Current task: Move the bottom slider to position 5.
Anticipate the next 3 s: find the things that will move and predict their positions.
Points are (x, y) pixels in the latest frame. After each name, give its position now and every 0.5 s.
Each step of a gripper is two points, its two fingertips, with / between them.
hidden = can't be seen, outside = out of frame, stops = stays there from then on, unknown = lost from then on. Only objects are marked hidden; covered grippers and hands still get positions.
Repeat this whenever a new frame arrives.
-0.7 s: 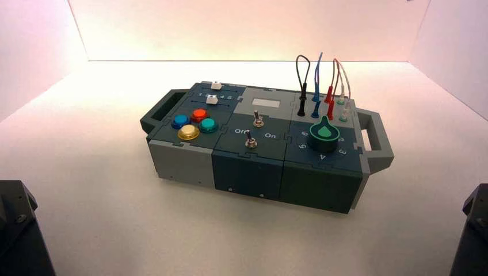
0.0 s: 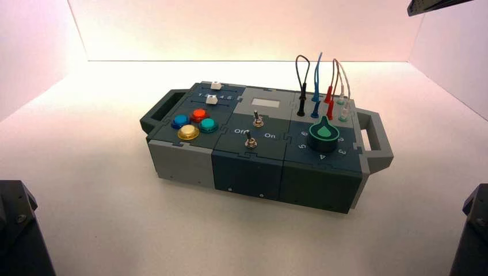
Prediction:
white slider knob: (212, 99) (212, 99) (212, 99) (212, 99) (216, 100) (220, 100) (223, 101)
robot's left gripper: outside (137, 32)/(137, 32) (182, 77)/(182, 77) (193, 86)/(194, 86) (199, 93)/(199, 93) (210, 91)/(210, 91) (218, 98)/(218, 99)

